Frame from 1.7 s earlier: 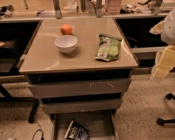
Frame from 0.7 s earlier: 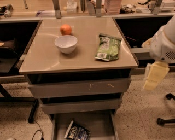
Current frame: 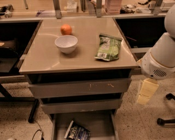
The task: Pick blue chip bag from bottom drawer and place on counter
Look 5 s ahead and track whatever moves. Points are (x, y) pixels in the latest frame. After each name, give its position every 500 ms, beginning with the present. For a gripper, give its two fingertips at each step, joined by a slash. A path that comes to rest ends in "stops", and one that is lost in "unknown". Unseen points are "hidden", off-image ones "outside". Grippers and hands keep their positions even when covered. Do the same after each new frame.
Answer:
robot gripper: (141, 104)/(136, 63) (126, 123)/(124, 82) (116, 133)/(115, 95) (109, 138)/(109, 106) (103, 139)/(104, 114) (96, 139)/(99, 122) (91, 139)/(95, 123) (86, 139)/(92, 122) (83, 139)/(91, 120) (83, 139)/(90, 122) (82, 139)/(87, 125)

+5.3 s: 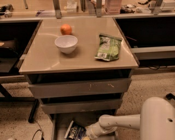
robot gripper: (80, 139)/(85, 128) (79, 139)/(84, 128) (78, 139)/(84, 128) (77, 139)/(84, 127) (76, 139)/(84, 127) (75, 139)/(84, 127) (75, 139)/(83, 127) (76, 138)/(82, 130) (78, 135)/(80, 133) (78, 134)/(80, 132) (79, 133)/(80, 131)

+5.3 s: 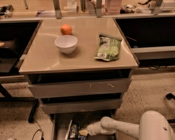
blue chip bag: (77, 132) (78, 130) (79, 129) (76, 128) (73, 127) (70, 127) (68, 127) (65, 120) (63, 111) (59, 100) (55, 88)
robot gripper: (79, 132)/(80, 130) (80, 129)/(82, 127) (81, 128)/(83, 126) (78, 127)/(80, 124) (75, 126)/(78, 122) (72, 126)/(75, 122) (70, 125)/(74, 121) (68, 119)/(72, 115) (66, 110)/(69, 105) (62, 98)/(66, 93) (57, 86)/(61, 81)

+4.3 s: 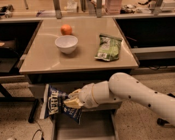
blue chip bag: (61, 103) (56, 92) (51, 80) (46, 68) (44, 59) (44, 54) (43, 53) stops
white bowl: (66, 44) (66, 44) (66, 44) (66, 44) (66, 44) (66, 44) (66, 44) (67, 43) (69, 42) (70, 41) (70, 41)
robot gripper: (64, 102)/(68, 97) (59, 90)/(63, 85) (54, 79)/(58, 73) (49, 66)/(53, 60) (46, 57)/(50, 51) (45, 51)/(50, 46) stops

